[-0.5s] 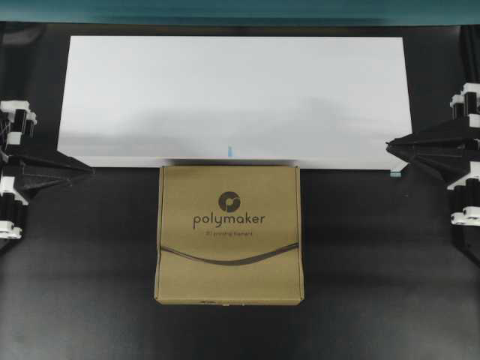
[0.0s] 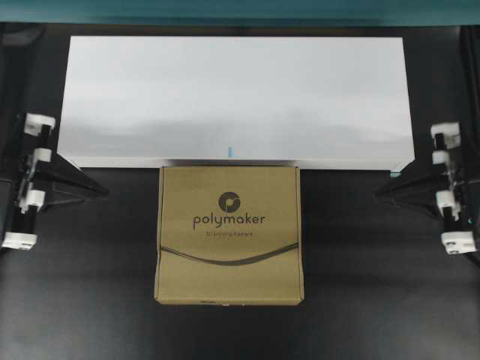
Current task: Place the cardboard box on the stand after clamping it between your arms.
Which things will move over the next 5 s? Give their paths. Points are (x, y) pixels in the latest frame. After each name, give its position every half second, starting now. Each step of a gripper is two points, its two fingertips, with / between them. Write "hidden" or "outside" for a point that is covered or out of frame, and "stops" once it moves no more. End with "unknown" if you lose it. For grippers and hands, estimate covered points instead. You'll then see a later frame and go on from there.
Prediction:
brown Polymaker cardboard box: (229, 236) (229, 236) (229, 236) (229, 236) (226, 235) (231, 236) (232, 225) (233, 191) (231, 160) (228, 132) (226, 114)
robot's left gripper: (110, 187)/(109, 193) (130, 209)/(130, 215) (148, 220)/(139, 272) (165, 230)/(157, 277) (171, 227)/(166, 273) (180, 228)/(175, 274) (175, 215)/(170, 266) (176, 183)/(171, 235) (176, 139)/(173, 190) (172, 114)/(171, 163) (174, 91)/(177, 139)
robot's right gripper: (377, 198)/(377, 192) (380, 246)/(377, 227) (354, 270)/(347, 220) (317, 273)/(314, 226) (286, 269)/(285, 224) (286, 269)/(285, 223) (295, 262)/(293, 212) (298, 240)/(297, 188) (293, 199)/(293, 149) (284, 174)/(284, 125) (286, 148)/(287, 100)

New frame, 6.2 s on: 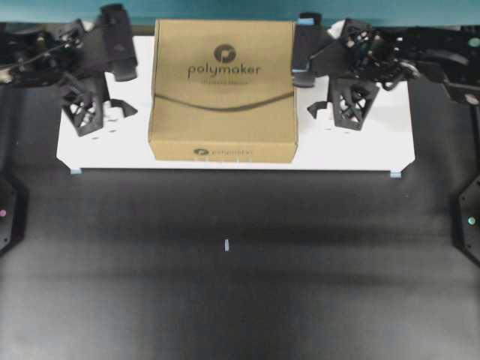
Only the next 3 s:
robot's left gripper: (138, 64)/(149, 110) (102, 78)/(112, 131) (79, 114)/(80, 172) (67, 128)/(62, 189) (56, 123)/(49, 186) (66, 130)/(60, 192) (68, 133)/(62, 195)
robot's right gripper: (295, 116)/(300, 69) (324, 116)/(335, 66) (362, 145)/(372, 87) (409, 202)/(402, 140) (417, 207)/(407, 143) (426, 207)/(415, 145) (424, 204)/(415, 143)

